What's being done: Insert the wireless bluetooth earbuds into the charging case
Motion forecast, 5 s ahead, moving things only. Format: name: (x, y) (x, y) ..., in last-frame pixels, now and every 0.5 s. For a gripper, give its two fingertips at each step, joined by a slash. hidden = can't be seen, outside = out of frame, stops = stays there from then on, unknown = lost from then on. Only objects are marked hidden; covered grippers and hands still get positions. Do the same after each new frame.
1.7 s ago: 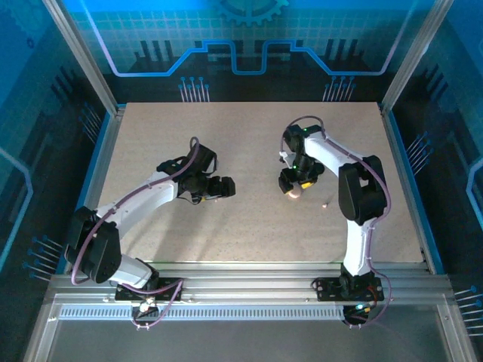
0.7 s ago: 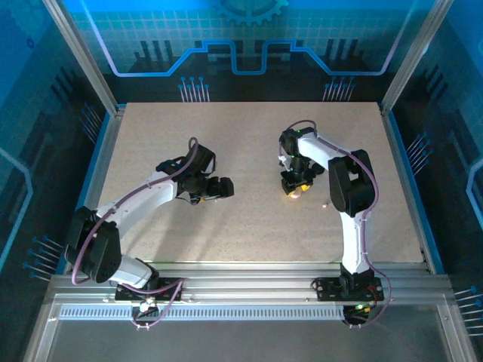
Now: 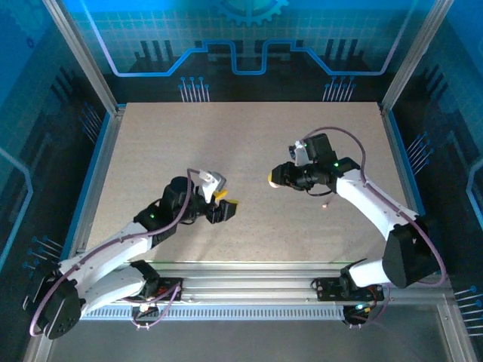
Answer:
pink charging case: (275, 181) (262, 183) (253, 184) (250, 184) (249, 183) (248, 176) (253, 180) (255, 183) (255, 184) (255, 186) (255, 191)
robot's left gripper: (227, 192)/(238, 202) (240, 185)/(249, 200) (245, 181)/(253, 194) (247, 179)/(254, 189) (250, 181)/(253, 186) (248, 179)/(250, 183) (252, 181)/(253, 185) (254, 184)/(255, 189) (254, 184)/(254, 189) (254, 185)/(255, 190) (249, 182)/(253, 200)
robot's right gripper: (272, 179)/(280, 182) (257, 179)/(263, 182) (251, 184)/(256, 187) (249, 183)/(254, 186) (249, 181)/(254, 184) (263, 174)/(271, 171) (270, 175)/(272, 163) (268, 182)/(267, 170) (261, 185)/(259, 176) (259, 184)/(258, 180) (264, 184)/(263, 182)

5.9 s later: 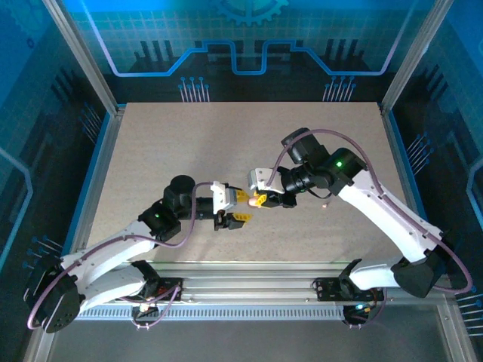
pink charging case: (256, 201) (254, 201) (253, 200) (253, 199) (253, 199) (247, 194) (220, 181) (180, 170) (167, 172) stops
robot's left gripper: (250, 200)/(252, 216) (252, 200)/(254, 212) (253, 202)/(254, 208) (253, 202)/(254, 207) (253, 200)/(254, 206) (253, 200)/(254, 206) (225, 183)/(228, 187) (178, 172)/(182, 173) (169, 176)/(173, 175) stops
robot's right gripper: (258, 201)/(257, 198) (254, 202)/(253, 199) (254, 202)/(253, 199) (254, 205)/(252, 193) (257, 196)/(257, 184) (261, 189)/(261, 177) (254, 179)/(259, 171) (227, 181)/(235, 178) (215, 197)/(225, 198) stops

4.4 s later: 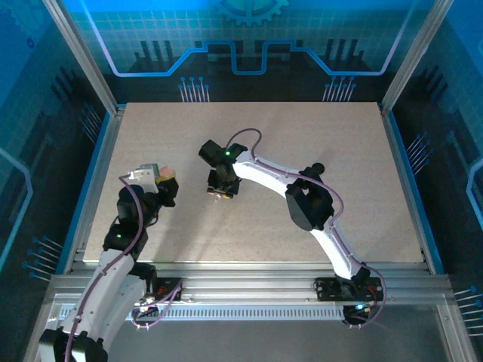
pink charging case: (167, 173) (166, 174) (165, 175) (166, 175) (171, 175) (204, 181) (233, 186) (247, 183) (251, 179) stops
robot's left gripper: (169, 177)/(173, 176) (169, 177)/(173, 177) (168, 178)/(172, 178) (167, 178)/(172, 178) (174, 178)/(179, 178) (206, 184)/(209, 185) (234, 190)/(237, 193) (251, 184)/(254, 187) (254, 182)/(257, 186) stops
robot's right gripper: (214, 193)/(224, 196) (216, 195)/(224, 198) (217, 195)/(223, 197) (218, 195)/(222, 196) (226, 194)/(230, 195) (244, 183)/(249, 184) (260, 167)/(265, 168) (263, 169)/(269, 170) (256, 168)/(261, 169) (253, 169)/(258, 170) (251, 169)/(256, 170)

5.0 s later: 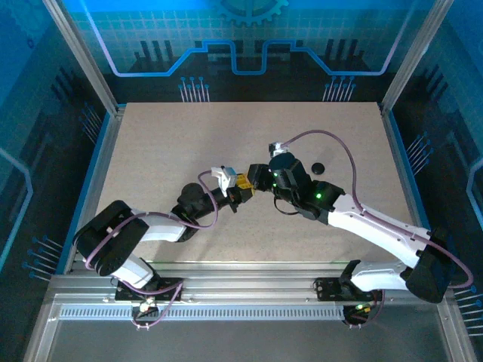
robot's right gripper: (251, 169)/(256, 170) (253, 172)/(257, 173) (254, 172)/(258, 173) (257, 175)/(261, 176) (264, 172)/(267, 173) (266, 174)/(269, 176) (264, 181)/(267, 183) (259, 182)/(262, 185) stops

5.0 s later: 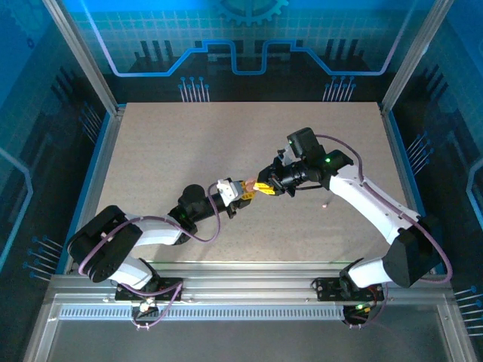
robot's right gripper: (257, 185)/(259, 188) (256, 185)/(260, 189) (256, 184)/(263, 190) (262, 173)/(269, 174) (262, 183)/(266, 174) (264, 190)/(265, 180) (260, 189)/(261, 181) (258, 195)/(259, 188) (253, 194)/(253, 187) (256, 187)/(257, 180) (295, 178)/(300, 175)

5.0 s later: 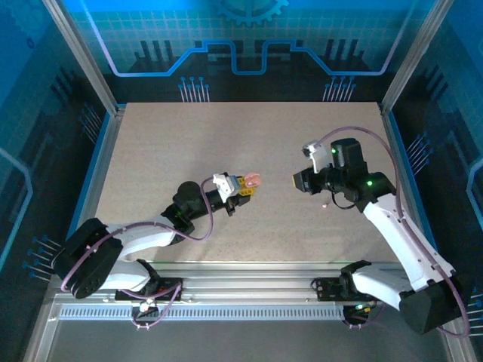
robot's right gripper: (294, 177)/(300, 175) (319, 200)/(327, 204) (323, 192)/(331, 196) (318, 191)/(326, 194) (317, 195)/(325, 198) (322, 204)/(330, 206) (320, 202)/(327, 203) (322, 205)/(329, 205) (322, 205)/(328, 206) (322, 206)/(327, 206) (322, 201)/(326, 201)

